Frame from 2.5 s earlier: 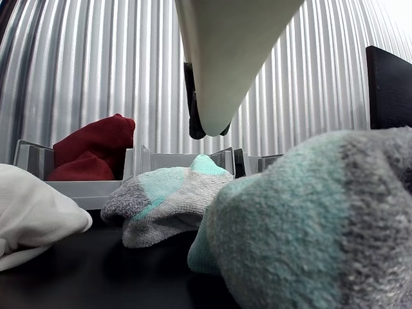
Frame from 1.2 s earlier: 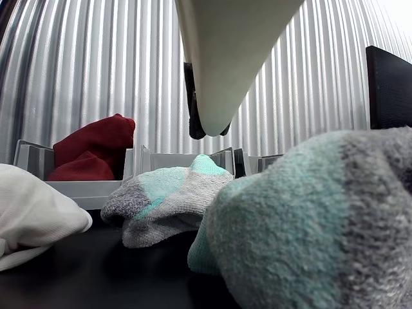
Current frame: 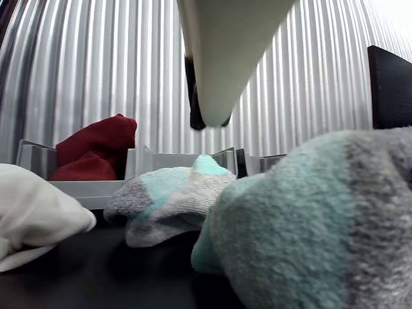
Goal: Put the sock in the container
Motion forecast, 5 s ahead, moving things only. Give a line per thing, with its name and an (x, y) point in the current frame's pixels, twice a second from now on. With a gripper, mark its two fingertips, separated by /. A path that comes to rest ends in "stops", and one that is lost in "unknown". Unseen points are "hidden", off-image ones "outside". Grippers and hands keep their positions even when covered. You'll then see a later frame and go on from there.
white sock: (30, 216) (102, 213) (157, 211) (161, 211) (170, 210) (178, 210) (190, 210) (200, 209) (200, 209) (200, 209) (210, 215)
white robot gripper: (214, 125)/(199, 127) (214, 77)/(199, 79) (215, 59)/(199, 62) (215, 38)/(200, 40) (213, 75)/(202, 76) (210, 112)/(203, 112) (211, 134)/(204, 134) (211, 154)/(202, 152) (212, 168)/(190, 155) (212, 198)/(189, 177) (214, 204)/(199, 192)

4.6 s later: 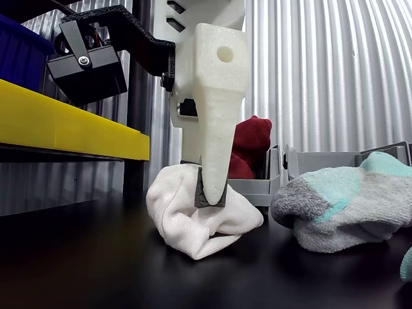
white sock: (200, 209) (213, 216) (213, 164) (210, 78) (209, 73) (209, 88) (209, 103) (207, 126) (205, 150) (203, 175) (223, 180)
white robot gripper: (212, 204)/(189, 183) (214, 204)/(201, 194) (213, 157)/(205, 152) (211, 77)/(206, 76) (210, 73)/(206, 72) (210, 87)/(206, 87) (209, 102)/(206, 101) (209, 110)/(203, 106) (209, 117)/(200, 108) (209, 124)/(196, 110) outside

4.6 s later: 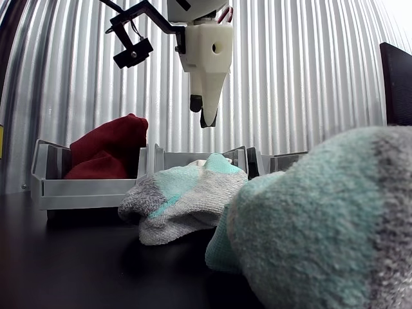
white sock: (203, 180) (228, 180) (252, 180) stops
white robot gripper: (209, 126)/(196, 111) outside outside outside outside outside (216, 10)/(201, 14) (216, 41)/(201, 44) (215, 93)/(201, 96) (215, 113)/(201, 117) (215, 113)/(201, 117)

